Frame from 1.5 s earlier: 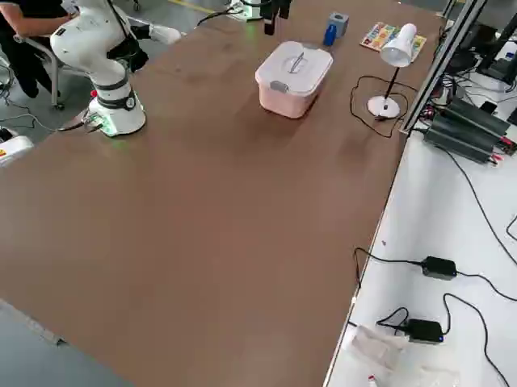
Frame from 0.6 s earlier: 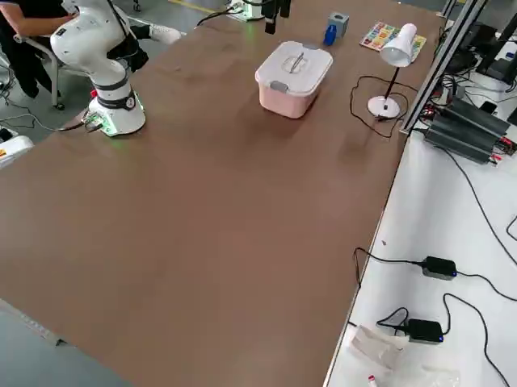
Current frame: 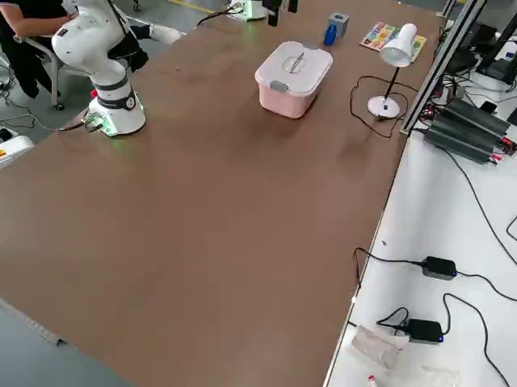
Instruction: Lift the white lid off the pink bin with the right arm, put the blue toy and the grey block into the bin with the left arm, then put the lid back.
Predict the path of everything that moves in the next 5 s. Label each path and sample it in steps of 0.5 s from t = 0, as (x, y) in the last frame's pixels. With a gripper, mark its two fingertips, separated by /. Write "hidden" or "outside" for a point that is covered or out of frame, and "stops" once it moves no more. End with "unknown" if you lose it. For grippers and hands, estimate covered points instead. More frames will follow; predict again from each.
robot's right gripper: (274, 25)/(292, 13) (293, 16)/(321, 13) (305, 40)/(329, 43) (295, 49)/(318, 53) (292, 55)/(314, 58) (297, 56)/(320, 59) (297, 59)/(319, 62) (292, 63)/(314, 66) (291, 63)/(313, 66) (288, 61)/(309, 64) (288, 50)/(310, 53)

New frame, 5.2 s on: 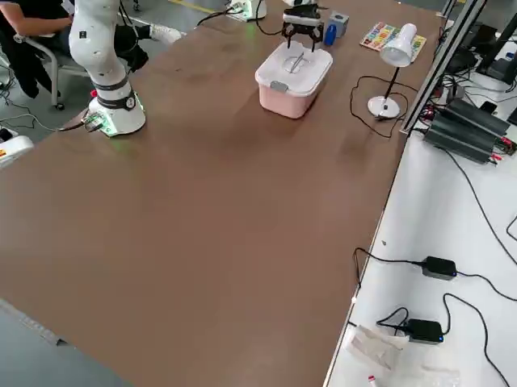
white lid with grey handle: (294, 67) (294, 67) (294, 67) (294, 67) (295, 66) (300, 63) (305, 60) (308, 60) (305, 74) (303, 88) (301, 94)
robot's left gripper: outside outside outside outside outside outside outside (340, 16)/(344, 10) (330, 27)/(334, 20) (330, 30)/(334, 23) (330, 34)/(333, 29)
robot's right gripper: (290, 47)/(313, 50) (288, 55)/(310, 59) (287, 61)/(309, 64) (289, 60)/(310, 64) (295, 62)/(307, 64) (299, 64)/(301, 65) (308, 51)/(310, 51) (310, 55)/(312, 56) (308, 76)/(310, 76) (305, 81)/(307, 81) (301, 88)/(303, 88)

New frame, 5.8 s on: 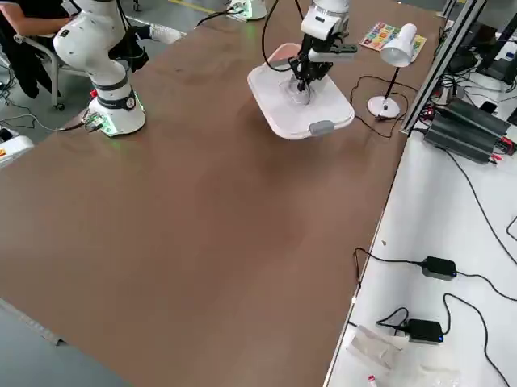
robot's left gripper: (336, 12)/(337, 8) (319, 18)/(317, 15) (304, 50)/(302, 45) (317, 48)/(313, 39) (338, 20)/(335, 11) (342, 16)/(342, 7) (344, 17)/(344, 10) (340, 21)/(341, 16) (336, 26)/(337, 19) stops

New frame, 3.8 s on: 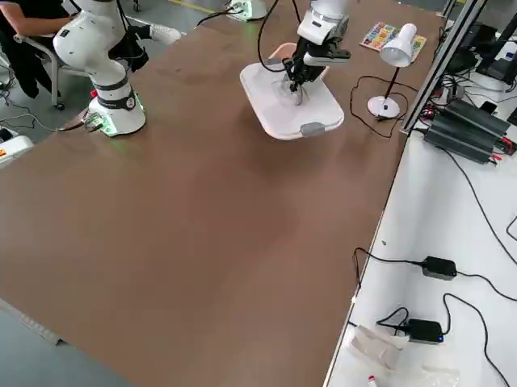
white lid with grey handle: (292, 98) (292, 98) (292, 98) (292, 98) (293, 97) (293, 97) (294, 96) (299, 94) (301, 88) (300, 79) (298, 73)
grey block: (338, 24) (338, 24) (338, 24) (335, 25) (324, 27) (312, 30) (303, 32) hidden hidden hidden hidden
robot's left gripper: (337, 25)/(338, 19) (335, 26)/(337, 19) (337, 24)/(337, 21) (345, 16)/(345, 13) (357, 2)/outside (330, 12)/(327, 9) (308, 35)/(305, 32) (313, 43)/(307, 38) (336, 26)/(327, 17) (352, 1)/outside outside
robot's right gripper: (293, 90)/(295, 90) (293, 90)/(295, 90) (293, 90)/(295, 90) (294, 89)/(296, 89) (294, 89)/(296, 89) (294, 89)/(297, 89) (295, 88)/(297, 88) (302, 83)/(305, 83) (304, 82)/(306, 83) (305, 70)/(307, 71) (304, 63)/(305, 64)

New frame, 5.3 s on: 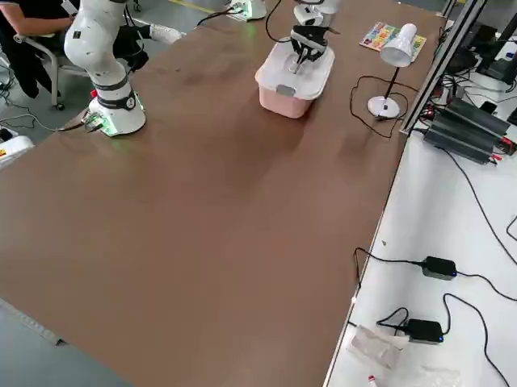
robot's right gripper: (299, 62)/(301, 63) (295, 65)/(296, 66) (297, 68)/(299, 68) (302, 67)/(303, 68) (301, 66)/(303, 67) (300, 66)/(301, 66) (300, 65)/(301, 66) (296, 62)/(306, 67) (291, 55)/(310, 65) (301, 56)/(324, 60) (305, 94)/(324, 86)

